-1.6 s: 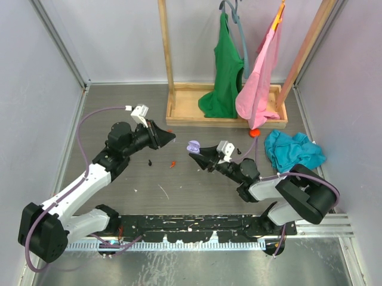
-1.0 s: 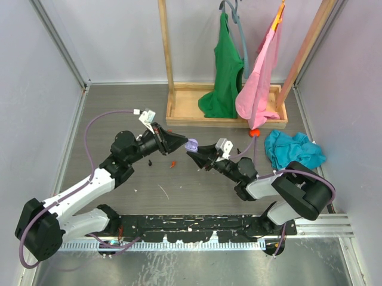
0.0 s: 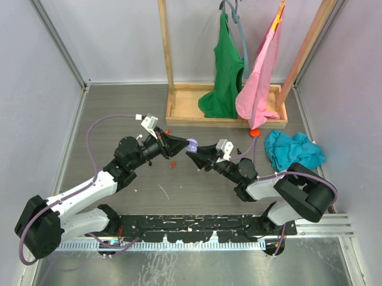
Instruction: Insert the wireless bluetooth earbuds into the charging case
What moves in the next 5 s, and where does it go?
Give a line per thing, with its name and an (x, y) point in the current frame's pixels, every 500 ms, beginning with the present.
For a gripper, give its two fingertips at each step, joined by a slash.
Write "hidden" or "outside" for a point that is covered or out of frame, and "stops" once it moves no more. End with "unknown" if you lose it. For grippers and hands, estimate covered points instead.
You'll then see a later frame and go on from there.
purple charging case: (191, 145) (192, 145) (192, 145) (192, 145) (190, 146) (187, 150) (185, 155) (184, 157) (186, 157) (193, 153) (200, 152)
robot's left gripper: (187, 140)/(188, 141) (187, 140)/(189, 141) (187, 141)/(189, 142) (185, 142)/(189, 145) (175, 140)/(185, 149) (181, 146)/(189, 154) (185, 145)/(190, 153) (185, 147)/(189, 155) (185, 151)/(188, 159) (150, 149)/(166, 154) (135, 156)/(155, 156)
robot's right gripper: (187, 151)/(189, 147) (187, 151)/(190, 146) (187, 150)/(190, 146) (186, 152)/(189, 147) (186, 153)/(189, 148) (181, 157)/(183, 151) (179, 162)/(181, 156) (180, 162)/(181, 157) (181, 161)/(182, 156) (191, 157)/(195, 154) (198, 157)/(202, 156)

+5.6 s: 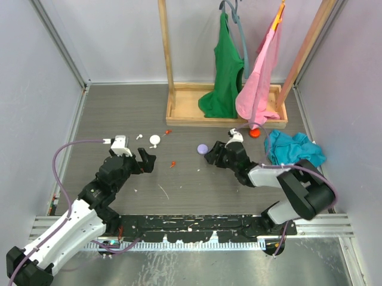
orange charging case: (255, 133) (255, 133) hidden hidden (253, 135) (250, 137) (243, 141) (228, 146) (206, 151) (196, 153) (193, 157)
robot's left gripper: (135, 155)/(154, 155) (131, 155)/(151, 155) (133, 157)/(152, 157) (133, 158)/(153, 158) (134, 158)/(153, 158) (134, 157)/(153, 157) (146, 158)/(163, 161) (165, 155)/(178, 162) (177, 154)/(186, 162) (186, 153)/(190, 163) (190, 156)/(191, 162)
robot's right gripper: (206, 155)/(216, 157) (235, 143)/(250, 148) (253, 134)/(265, 140) (253, 130)/(262, 135) (252, 130)/(259, 136) (251, 132)/(255, 136) (244, 143)/(247, 146) (227, 145)/(231, 145) (204, 148)/(206, 145) (193, 153)/(194, 148) (190, 159)/(190, 154)

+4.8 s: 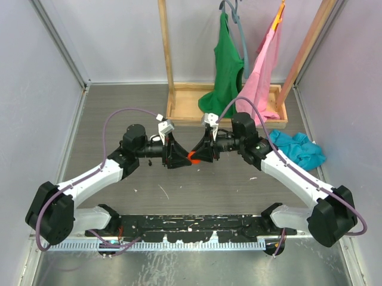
orange charging case: (193, 157) (192, 158) (190, 157) (187, 154) (184, 152) (185, 153) (185, 154) (186, 155) (187, 158) (183, 154) (180, 149)
robot's left gripper: (190, 155)/(192, 162) (191, 158)/(191, 161) (186, 158)/(187, 161) (182, 154)/(183, 157) (182, 152)/(183, 156) (182, 153)/(183, 158) (179, 151)/(182, 165) (184, 151)/(186, 160) (187, 156)/(188, 159) (181, 153)/(182, 156) (179, 146)/(180, 149)
robot's right gripper: (191, 157)/(191, 152) (189, 158)/(189, 153) (186, 156)/(188, 146) (188, 161)/(189, 150) (185, 159)/(185, 153) (185, 158)/(185, 154) (188, 159)/(187, 154) (190, 160)/(190, 155) (190, 163)/(190, 158) (187, 165)/(188, 152) (184, 159)/(186, 147)

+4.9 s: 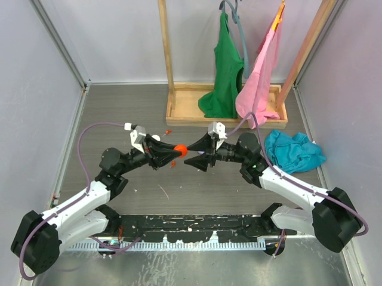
robot's left gripper: (180, 148)/(181, 151) (181, 143)/(182, 147) (184, 142)/(184, 146) (182, 144)/(184, 157) (183, 146)/(185, 156) (185, 149)/(185, 153) (183, 147)/(184, 151) (182, 145)/(183, 149) (182, 144)/(184, 152) (180, 143)/(183, 155) (177, 140)/(183, 151)
robot's right gripper: (184, 161)/(186, 149) (182, 153)/(183, 144) (183, 151)/(183, 144) (182, 151)/(183, 145) (183, 156)/(183, 150) (183, 161)/(183, 152) (182, 159)/(182, 149) (180, 157)/(180, 150) (180, 158)/(180, 152) stops

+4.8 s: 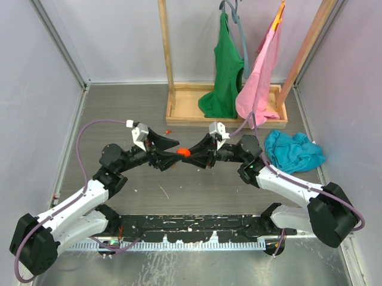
orange charging case: (183, 153) (187, 155) (190, 156) (194, 156) (198, 153) (203, 150) stops
robot's left gripper: (179, 142)/(183, 154) (175, 136)/(182, 147) (163, 135)/(176, 144) (158, 146)/(174, 151) (166, 153)/(177, 154) (171, 157)/(177, 159) (171, 160)/(178, 162) (171, 162)/(177, 164) (172, 162)/(175, 163) (171, 160)/(173, 162) (179, 150)/(181, 151)
robot's right gripper: (182, 159)/(182, 154) (183, 162)/(183, 157) (188, 159)/(189, 154) (194, 163)/(196, 158) (200, 157)/(203, 153) stops

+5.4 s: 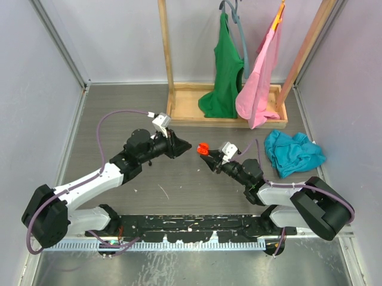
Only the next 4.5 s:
robot's left gripper: (189, 143)/(191, 145) (201, 141)/(203, 143) (203, 145)/(205, 146) (203, 146)/(204, 147) (204, 146)/(205, 147) (204, 146)/(206, 147) (201, 148)/(204, 150) (201, 147)/(206, 151) (204, 149)/(207, 152) (203, 153)/(207, 158)

